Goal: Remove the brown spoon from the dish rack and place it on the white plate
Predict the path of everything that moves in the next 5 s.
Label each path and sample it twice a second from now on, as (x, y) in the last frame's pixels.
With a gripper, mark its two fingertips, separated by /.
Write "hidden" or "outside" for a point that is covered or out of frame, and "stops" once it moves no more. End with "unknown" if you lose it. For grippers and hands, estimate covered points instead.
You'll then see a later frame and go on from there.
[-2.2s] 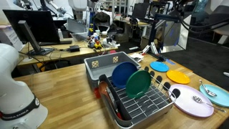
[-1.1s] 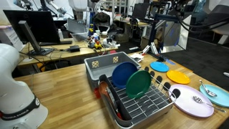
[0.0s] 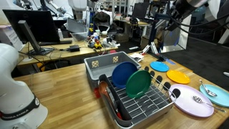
black robot gripper: (166, 30)/(157, 20) (157, 43)/(148, 31) (155, 46)/(145, 33) (140, 60)/(133, 45) (130, 76)/(119, 59) (125, 79)/(113, 62) (123, 80)/(110, 64) (113, 86)/(102, 70) (106, 89)/(96, 74) (106, 90)/(97, 76) (105, 93)/(96, 79)

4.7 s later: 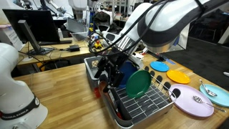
brown wooden spoon: (108, 96) (108, 96) (108, 96) (109, 96) (110, 93) (112, 78) (113, 61) (122, 45) (145, 33) (162, 33) (173, 48)
red-handled knife: (114, 103) (114, 103) (114, 103) (114, 103) (113, 103) (113, 106) (114, 108) (115, 110) stops
black robot gripper: (105, 91)/(96, 77) (105, 94)/(96, 81) (101, 93)/(96, 85) (100, 89)/(98, 86) (101, 85)/(99, 83) (104, 68)/(102, 66) (108, 49)/(106, 47) (118, 32)/(116, 30) (142, 19)/(140, 17) (159, 21)/(157, 18) (167, 37)/(166, 35)

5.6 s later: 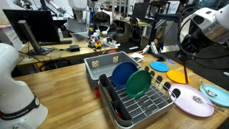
brown wooden spoon: (185, 67) (190, 78) (190, 78) (191, 79) (200, 85) (199, 87) (197, 86) (196, 86) (194, 84) (193, 85) (193, 85)
black robot gripper: (177, 57)/(176, 54) (180, 66)/(179, 63) (180, 66)/(179, 63) (181, 66)/(180, 64) (189, 71)/(187, 69) (189, 72)/(187, 70) (188, 71)/(186, 69) (188, 71)/(186, 69) (187, 69)/(185, 68) (186, 70)/(183, 69) (185, 71)/(182, 69)

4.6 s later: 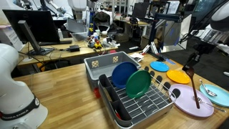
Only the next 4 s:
brown wooden spoon: (193, 85) (193, 85) (193, 86) (193, 89) (193, 92) (193, 95) (193, 99) (193, 103) (193, 107)
black robot gripper: (186, 71)/(183, 69) (185, 71)/(182, 69) (185, 72)/(183, 70) (184, 74)/(182, 73) (183, 77)/(180, 76) (182, 80)/(179, 79) (181, 82)/(179, 80) (180, 84)/(179, 80) (179, 86)/(179, 81)

